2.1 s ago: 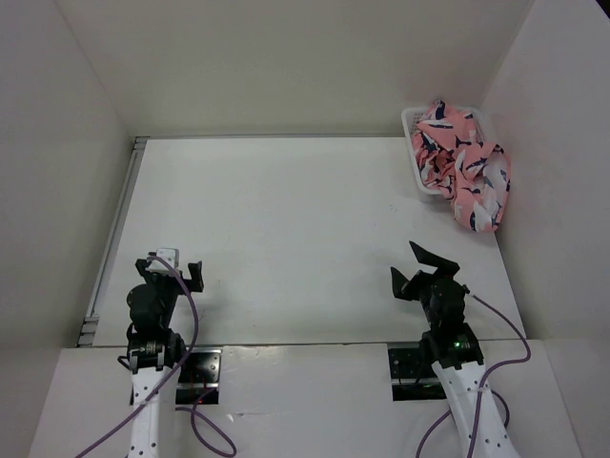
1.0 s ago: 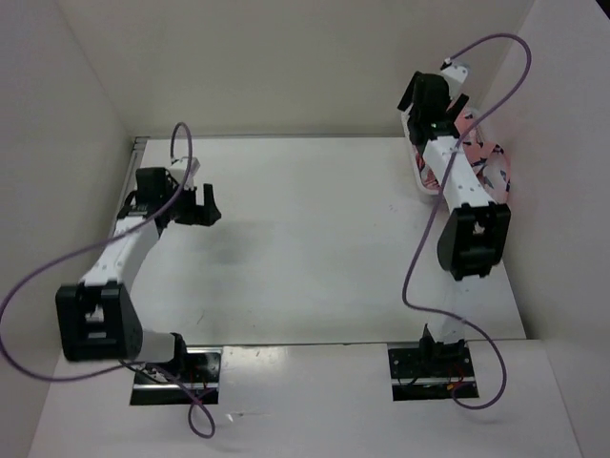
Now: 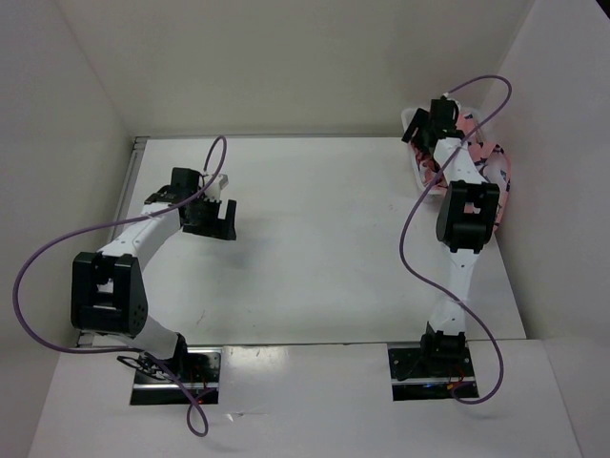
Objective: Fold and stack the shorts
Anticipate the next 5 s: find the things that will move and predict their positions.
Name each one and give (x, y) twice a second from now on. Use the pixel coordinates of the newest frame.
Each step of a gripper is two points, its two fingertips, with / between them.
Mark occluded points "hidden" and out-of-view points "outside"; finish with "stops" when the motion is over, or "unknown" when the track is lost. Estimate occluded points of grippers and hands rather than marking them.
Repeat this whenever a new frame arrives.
pink shark-print shorts: (462, 164) (462, 161) (453, 152) (360, 96) (312, 195) (295, 230) (295, 233) (292, 226) (286, 200) (280, 182) (279, 188)
robot's left gripper: (209, 232)/(235, 237) (209, 233)/(234, 238) (207, 229)/(233, 234) (194, 188)/(222, 192) (182, 200)/(211, 203) (198, 199)/(223, 201) (219, 216)/(238, 215) (232, 220)/(232, 220) (197, 95)/(197, 95) (210, 246)/(222, 245) (188, 212)/(206, 211)
robot's right gripper: (407, 140)/(427, 149) (420, 136)/(422, 137) (428, 95)/(428, 95) (364, 15)/(364, 15) (353, 210)/(376, 211) (333, 157)/(353, 161) (320, 203)/(339, 207) (323, 208)/(323, 208) (336, 69)/(336, 69) (345, 213)/(362, 218) (352, 211)/(369, 218)

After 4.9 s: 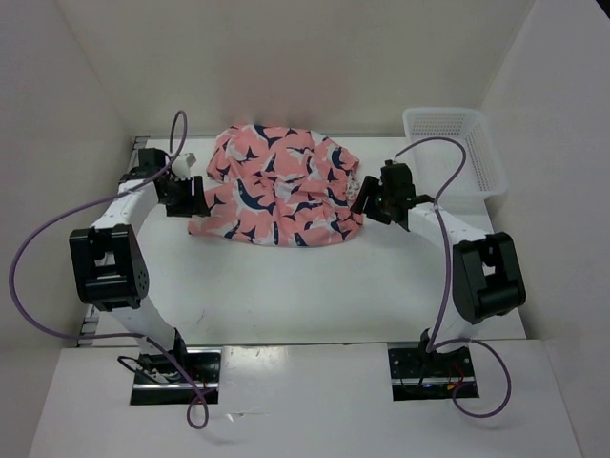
pink shark-print shorts: (279, 188) (279, 188) (277, 195) (272, 210) (277, 217) (284, 226) (286, 225) (279, 235) stops
robot's left gripper: (192, 215)/(209, 214) (185, 226)/(203, 224) (193, 238)/(193, 238) (194, 270)/(194, 270) (193, 278)/(194, 278) (187, 209)/(211, 206) (218, 214)/(220, 214) (198, 223)/(198, 223) (179, 226)/(200, 225) (183, 222)/(207, 222) (193, 181)/(217, 182)
robot's right gripper: (352, 209)/(369, 215) (350, 219)/(359, 223) (357, 221)/(357, 221) (347, 228)/(363, 235) (355, 246)/(355, 246) (365, 245)/(379, 251) (366, 257)/(378, 262) (371, 261)/(371, 261) (361, 255)/(379, 262) (356, 214)/(375, 219) (334, 182)/(354, 186)

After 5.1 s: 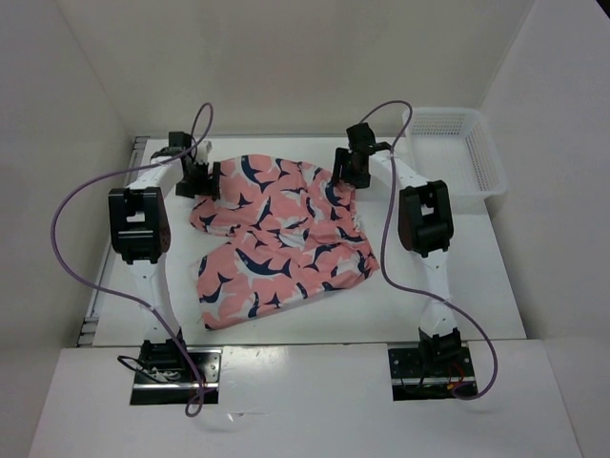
pink shark-print shorts: (278, 238) (280, 254) (284, 262) (284, 262) (283, 251) (273, 193) (270, 198) (270, 216) stops
robot's left gripper: (196, 196)/(218, 197) (208, 233)/(209, 233) (199, 169)/(217, 168) (229, 188)/(240, 188) (241, 211)/(241, 211) (212, 107)/(212, 107) (213, 163)/(213, 163) (217, 210)/(219, 211) (194, 227)/(205, 225) (210, 233)/(221, 231) (218, 235)/(218, 235)
robot's right gripper: (334, 185)/(353, 188) (349, 204)/(349, 204) (351, 206)/(351, 206) (351, 203)/(351, 203) (349, 197)/(349, 197) (343, 150)/(343, 150) (346, 190)/(346, 190) (349, 204)/(353, 204) (350, 202)/(364, 203) (347, 206)/(361, 212) (346, 214)/(361, 222)

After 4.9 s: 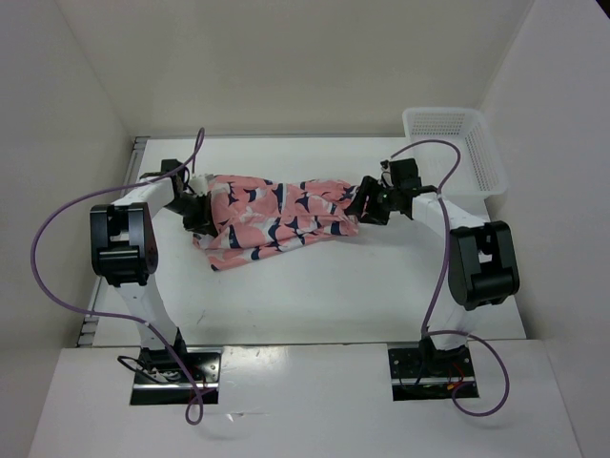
pink shark-print shorts: (271, 217) (271, 217) (269, 215) (271, 207) (280, 188) (278, 195) (281, 196) (284, 201) (281, 208) stops
robot's left gripper: (218, 235)/(218, 235) (215, 236)/(215, 236) (214, 235)/(214, 235) (199, 143)/(199, 143) (213, 202)/(213, 202) (213, 208)/(214, 208) (216, 230)/(227, 227) (222, 245)/(228, 242) (217, 254)/(224, 248) (212, 239)/(223, 235) (217, 243)/(229, 239)
robot's right gripper: (346, 213)/(360, 220) (343, 230)/(354, 237) (342, 240)/(349, 244) (334, 129)/(334, 129) (354, 178)/(354, 178) (361, 184)/(361, 184) (360, 199)/(360, 199) stops

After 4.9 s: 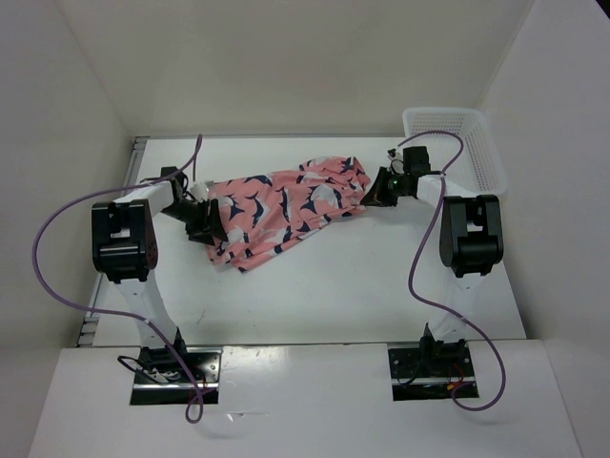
pink shark-print shorts: (281, 208) (281, 208) (281, 210) (281, 210) (282, 210) (283, 210) (284, 211) (283, 212) (307, 152) (369, 149) (347, 173)
robot's left gripper: (216, 243)/(228, 240) (238, 236)/(241, 234) (222, 244)/(229, 240) (221, 266)/(230, 261) (230, 255)/(230, 255) (216, 262)/(230, 257) (228, 266)/(232, 265) (229, 240)/(229, 240) (165, 82)/(165, 82) (161, 54)/(161, 54) (264, 154)/(274, 156)
robot's right gripper: (361, 203)/(361, 203) (361, 203)/(361, 203) (361, 204)/(361, 204) (363, 205)/(363, 205) (364, 202)/(364, 202) (366, 197)/(366, 197) (366, 198)/(366, 198) (364, 187)/(364, 187) (373, 68)/(373, 68) (361, 62)/(361, 62) (382, 122)/(382, 122)

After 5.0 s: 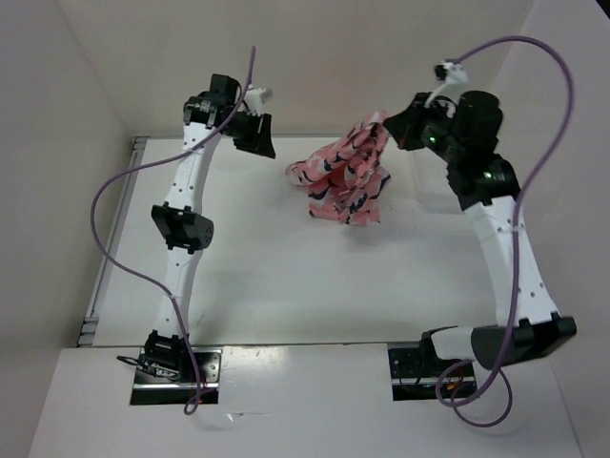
pink shark-print shorts: (346, 175) (356, 208) (356, 209) (356, 209) (353, 207) (312, 172) (278, 168) (255, 169) (245, 157) (239, 154) (247, 190)
robot's left gripper: (264, 154)/(275, 156) (278, 178)/(289, 180) (283, 179)/(298, 183) (294, 198)/(302, 199) (297, 193)/(297, 193) (197, 65)/(197, 65) (162, 78)/(162, 78) (172, 81)/(172, 81) outside (163, 86)/(163, 86) (171, 141)/(171, 141)
robot's right gripper: (382, 122)/(382, 122) (388, 198)/(388, 198) (384, 203)/(384, 203) (386, 200)/(386, 200) (389, 195)/(389, 195) (389, 86)/(389, 86) (360, 131)/(360, 131) (349, 133)/(349, 133) (357, 47)/(357, 47) (345, 170)/(345, 170) (346, 217)/(346, 217)

